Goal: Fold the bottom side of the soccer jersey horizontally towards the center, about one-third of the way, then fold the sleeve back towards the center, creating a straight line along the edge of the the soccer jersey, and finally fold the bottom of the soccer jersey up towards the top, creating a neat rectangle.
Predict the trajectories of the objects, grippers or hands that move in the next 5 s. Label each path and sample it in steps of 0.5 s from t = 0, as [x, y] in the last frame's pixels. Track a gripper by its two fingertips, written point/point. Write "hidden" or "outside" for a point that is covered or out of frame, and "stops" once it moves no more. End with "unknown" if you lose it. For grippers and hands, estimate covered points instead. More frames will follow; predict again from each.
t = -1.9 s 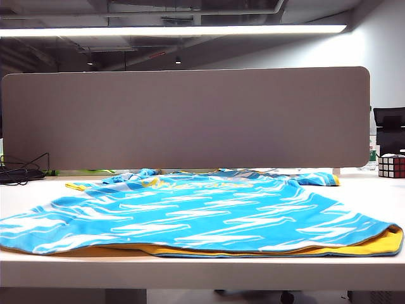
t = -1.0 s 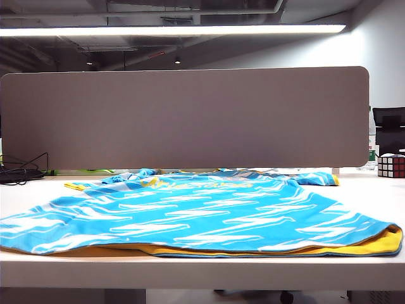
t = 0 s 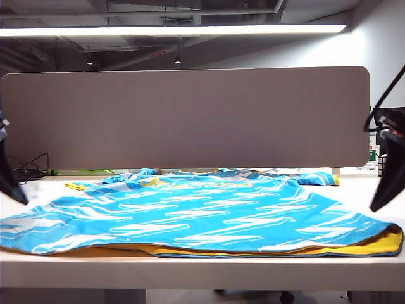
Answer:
blue and yellow soccer jersey: [200, 214] [198, 214] [196, 213] [199, 211] [201, 178] [199, 136] [191, 182] [191, 205] stops
robot's left gripper: outside/[23, 211] [16, 242]/[47, 211] [25, 241]/[52, 212] [35, 227]/[39, 223] outside outside [67, 136]/[70, 133] [38, 153]/[61, 130] outside/[16, 157] outside/[24, 184] [25, 202]/[27, 200]
robot's right gripper: [377, 215]/outside [345, 207]/[380, 235] [324, 207]/[358, 234] [344, 231]/[346, 233] [394, 113]/[397, 115] [385, 36]/[387, 39] [292, 126]/[293, 127] [315, 131]/[335, 145] [366, 143]/[399, 160] [358, 184]/[393, 205] [354, 201]/[356, 202]

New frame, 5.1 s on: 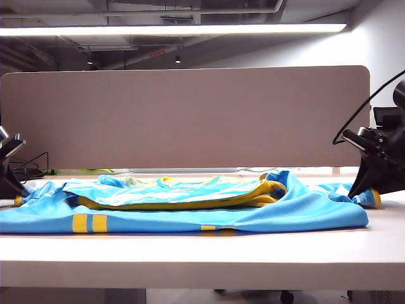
blue and yellow soccer jersey: [189, 205] [182, 200] [183, 203] [184, 203] [184, 203] [184, 203] [183, 203] [181, 203] [179, 208] [193, 196] [187, 161]
robot's left gripper: [26, 198]/[29, 196] [79, 128]/[81, 126] [128, 181]/[130, 180] [77, 171]/[105, 159] outside/[3, 140] outside outside/[28, 200] [37, 233]/[40, 230] outside [6, 134]/[10, 128] [58, 129]/[62, 125]
robot's right gripper: [352, 200]/[354, 202] [308, 147]/[310, 148] [246, 174]/[248, 175] [260, 144]/[284, 156] [339, 139]/[372, 158] [350, 188]/[389, 216] [322, 200]/[358, 229] [335, 225]/[338, 228] [345, 187]/[346, 189] [385, 99]/[387, 101] [347, 93]/[349, 94]

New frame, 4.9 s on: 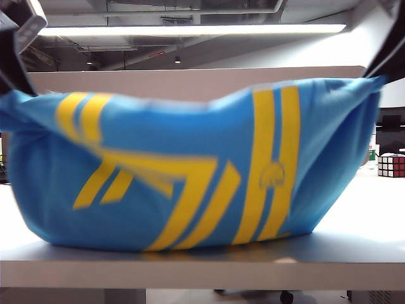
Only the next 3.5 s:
blue and yellow soccer jersey: [189, 163] [179, 163] [166, 189] [165, 193] stops
robot's left gripper: [47, 124]/[51, 121] [64, 135]/[68, 133] [49, 164]/[76, 147] [27, 43]/[31, 41] outside outside outside outside
robot's right gripper: [359, 87]/[361, 88] [309, 121]/[311, 122] [271, 134]/[292, 149] [308, 36]/[309, 37] [383, 82]/[384, 82] [399, 83]/[400, 83] outside outside

